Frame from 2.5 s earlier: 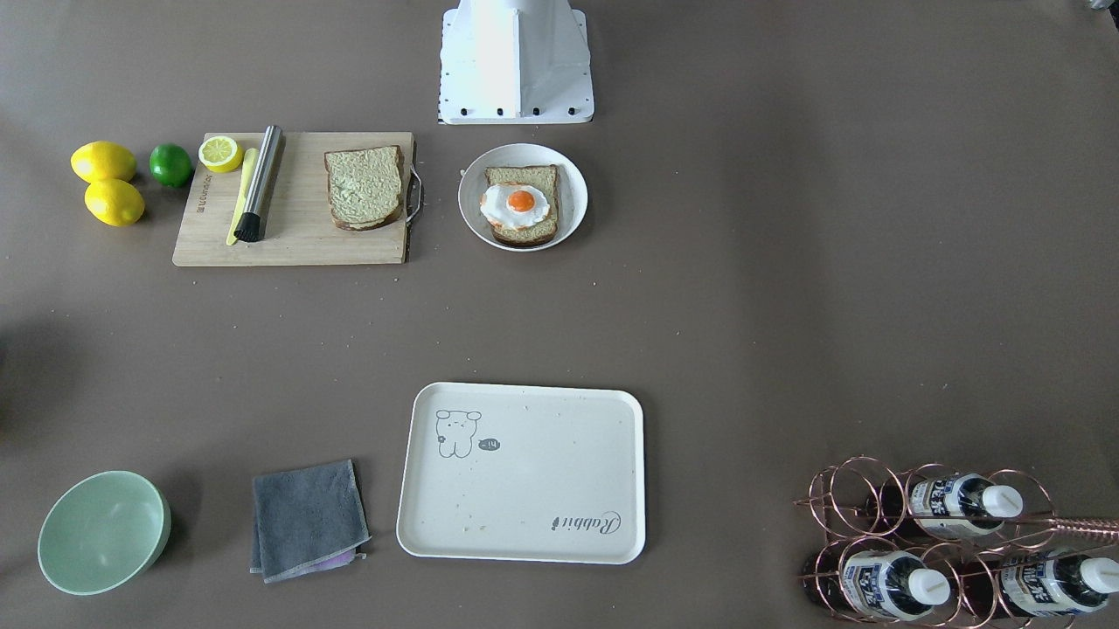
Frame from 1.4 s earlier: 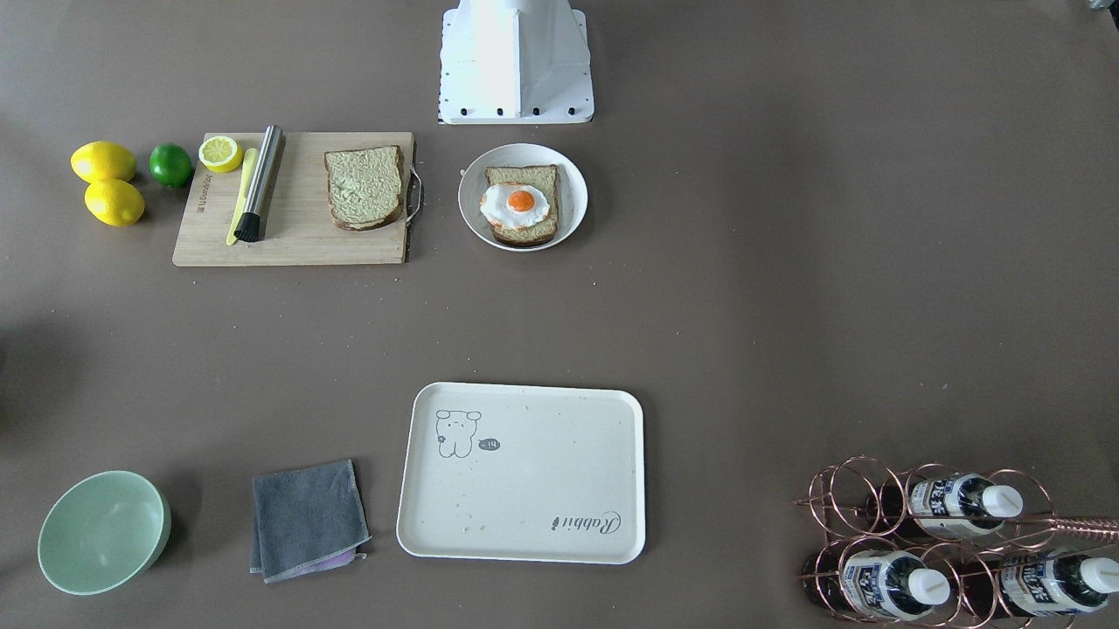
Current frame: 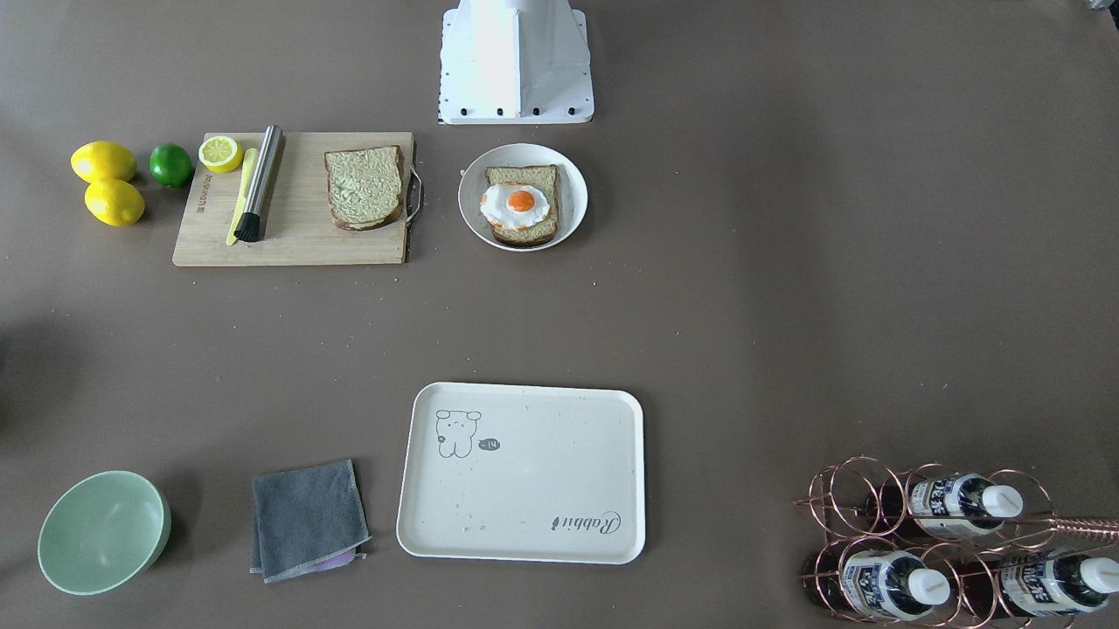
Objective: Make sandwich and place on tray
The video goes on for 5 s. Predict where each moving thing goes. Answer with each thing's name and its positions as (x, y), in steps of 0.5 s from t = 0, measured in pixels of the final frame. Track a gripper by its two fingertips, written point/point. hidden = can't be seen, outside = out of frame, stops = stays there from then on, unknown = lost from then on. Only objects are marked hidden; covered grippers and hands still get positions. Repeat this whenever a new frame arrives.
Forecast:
robot's left gripper: outside outside outside outside outside outside outside outside (1105, 222)/(1053, 214) (992, 244)/(943, 238) (901, 249)/(853, 244)
robot's right gripper: outside outside outside outside outside outside outside outside outside (24, 224)/outside (135, 212)/(79, 228)

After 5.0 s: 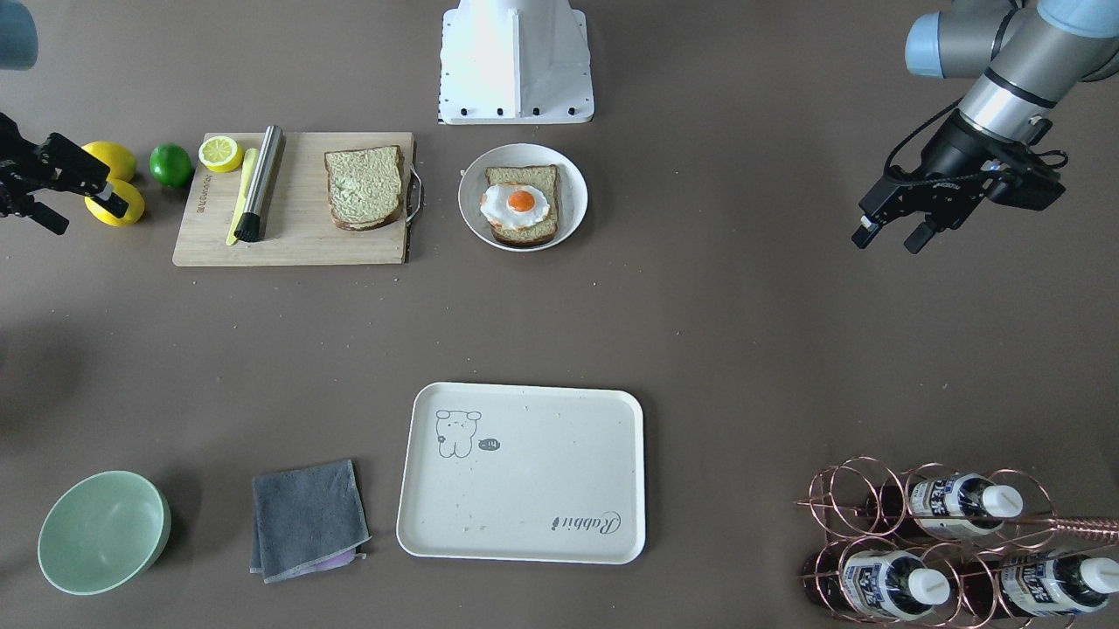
robot's left gripper: (907, 249)/(858, 244) (858, 249)/(809, 244) (843, 250)/(794, 245) stops
robot's right gripper: (125, 213)/(68, 230) (239, 204)/(185, 217) (322, 188)/(272, 202) (350, 175)/(301, 189) (357, 180)/(310, 193) (356, 186)/(319, 195) (346, 191)/(319, 198) (331, 194)/(329, 195) (333, 194)/(330, 195) (339, 192)/(327, 195) (342, 190)/(321, 196)

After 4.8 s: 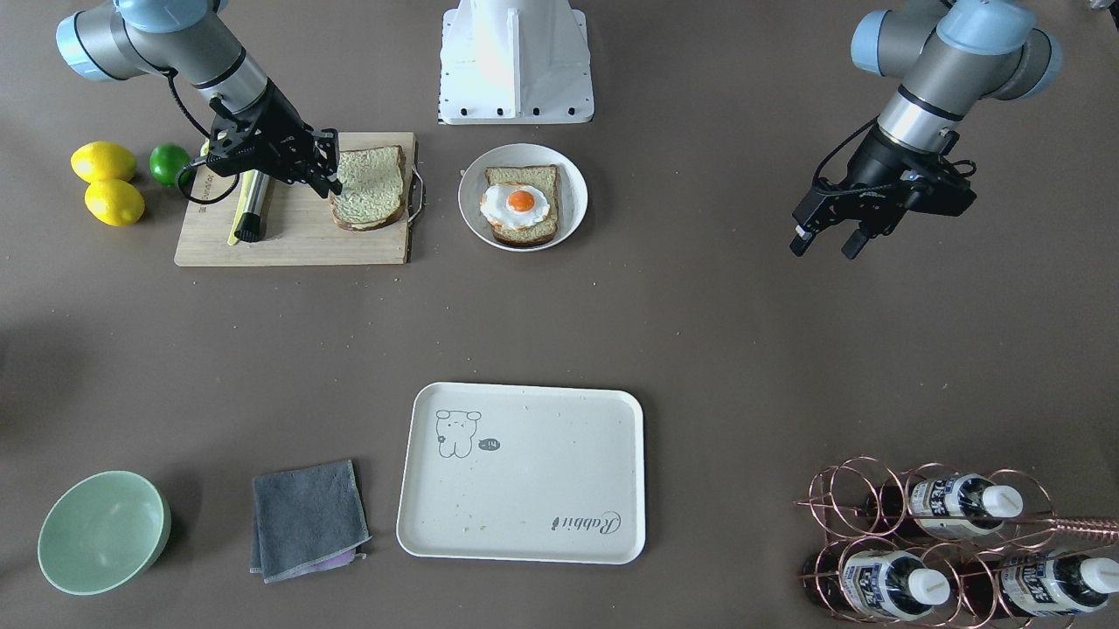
plain bread slice: (365, 185) (365, 185) (365, 185) (370, 184) (390, 180) (411, 176) (436, 176) (468, 182) (500, 188) (521, 192) (521, 191)
robot's left gripper: (846, 256)/(798, 252) (846, 256)/(798, 252) (846, 256)/(798, 252) (845, 255)/(797, 251) (844, 255)/(796, 251) (841, 257)/(793, 253) (840, 261)/(792, 257) (840, 263)/(792, 260) (839, 266)/(791, 262) (836, 268)/(788, 264) (813, 264)/(766, 260)
robot's right gripper: (340, 191)/(325, 195) (344, 190)/(317, 197) (349, 191)/(326, 197) (345, 192)/(340, 194) (348, 179)/(342, 181) (401, 179)/(398, 180) (469, 180)/(466, 181) (490, 188)/(487, 189) (492, 195)/(490, 196) (509, 187)/(472, 198) (501, 181)/(449, 199)

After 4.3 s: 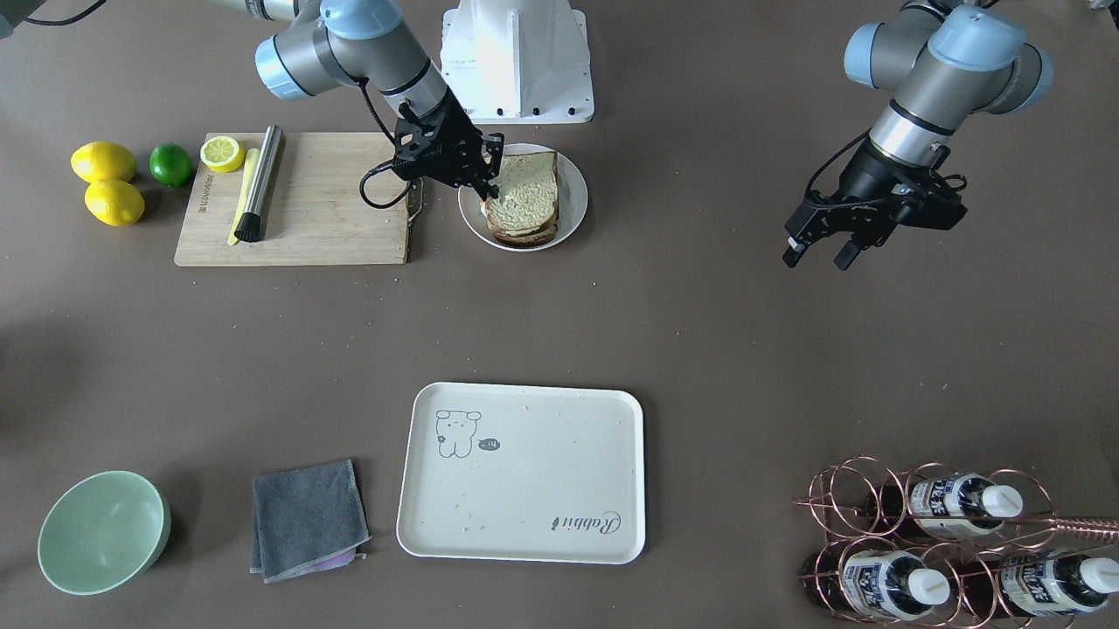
plain bread slice: (521, 192) (521, 192) (521, 191) (521, 191) (521, 190) (521, 190) (521, 191) (519, 194) (523, 215) (534, 251) (543, 288)
round white plate: (523, 197) (523, 197) (523, 197) (523, 197) (523, 197) (523, 197) (523, 198) (520, 201) (525, 222) (536, 257) (545, 293)
bread slice with fried egg: (521, 204) (521, 204) (521, 204) (521, 204) (521, 204) (521, 204) (521, 205) (520, 208) (525, 229) (536, 263) (545, 298)
robot's left gripper: (837, 267)/(789, 264) (829, 267)/(781, 264) (742, 248)/(697, 243) (644, 220)/(598, 215) (611, 207)/(565, 206) (609, 208)/(571, 208) (600, 197)/(567, 195) (586, 198)/(580, 198) (578, 195)/(576, 195) (584, 202)/(582, 202) (615, 266)/(614, 266)
robot's right gripper: (503, 192)/(480, 199) (511, 178)/(459, 195) (460, 192)/(407, 209) (409, 216)/(354, 230) (390, 239)/(336, 249) (389, 244)/(335, 253) (389, 246)/(334, 255) (388, 247)/(334, 256) (388, 251)/(334, 259) (379, 247)/(325, 256) (337, 208)/(285, 219)

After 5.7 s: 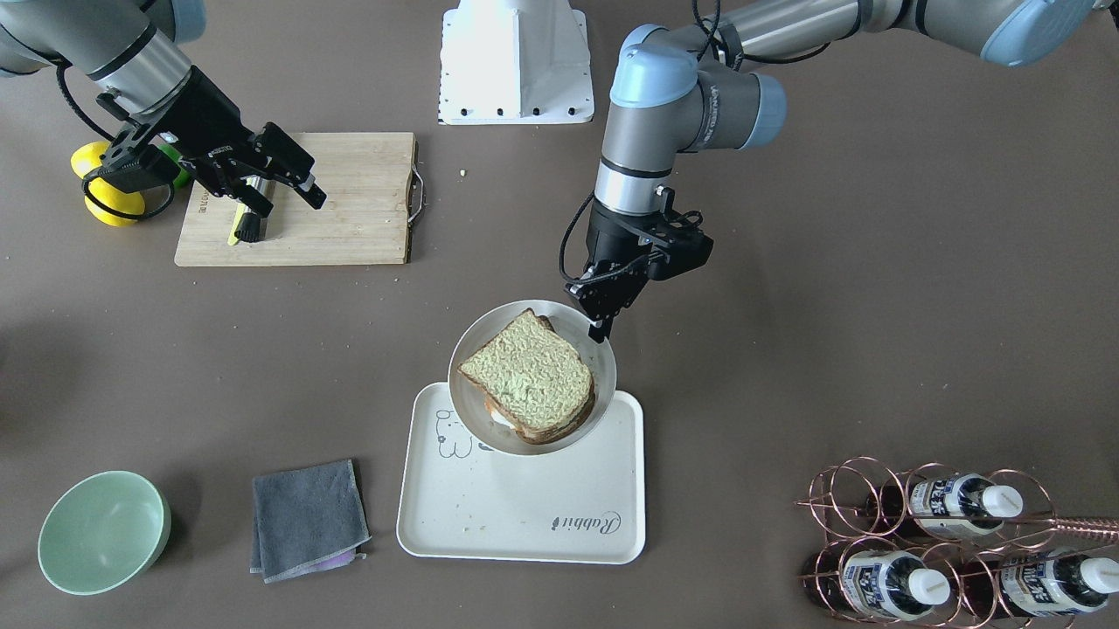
plain bread slice: (528, 374) (527, 409) (527, 444) (526, 472) stops
round white plate: (532, 377) (531, 413) (530, 448) (530, 475) stops
bread slice with fried egg: (532, 381) (530, 415) (529, 449) (528, 475) stops
robot's left gripper: (585, 375)/(583, 376) (594, 416)/(592, 417) (596, 424)/(587, 429) (650, 388)/(603, 412) (702, 303)/(652, 325) (784, 261)/(728, 276) (863, 248)/(802, 259) (1018, 226)/(949, 232) (1113, 202)/(1041, 203) outside/(1057, 198) (1103, 192)/(1041, 185)
robot's right gripper: (327, 213)/(277, 222) (338, 216)/(288, 227) (339, 220)/(289, 231) (340, 219)/(289, 230) (338, 219)/(287, 230) (289, 224)/(239, 235) (122, 227)/(69, 241) outside outside outside outside

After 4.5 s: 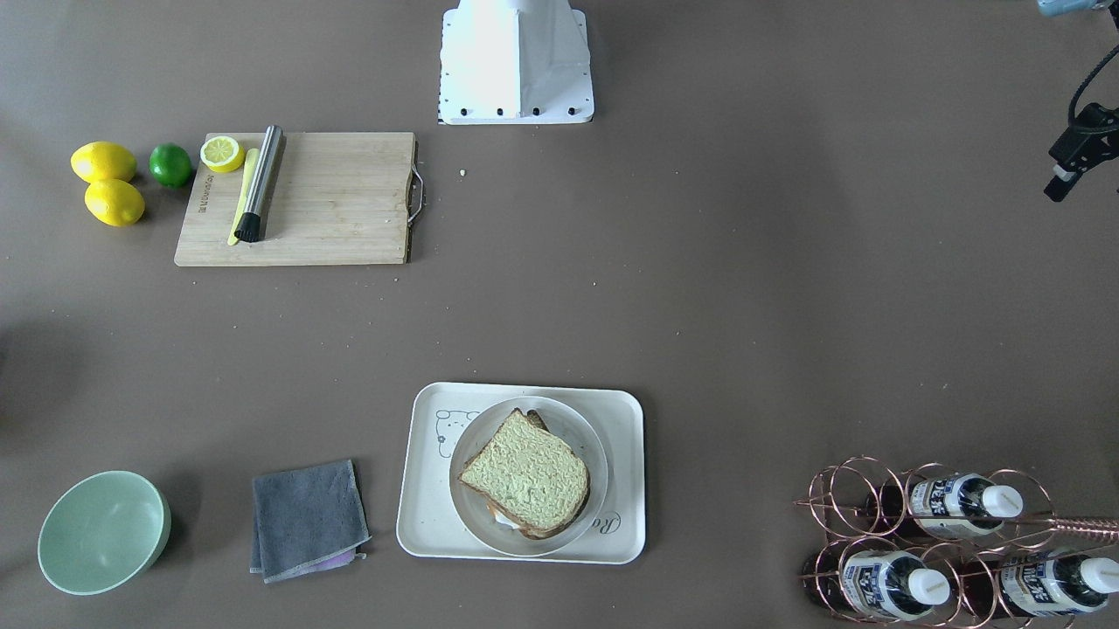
robot's left gripper: outside/(1057, 198) (1103, 193)/(1041, 186) outside/(1075, 163) outside outside outside outside stops

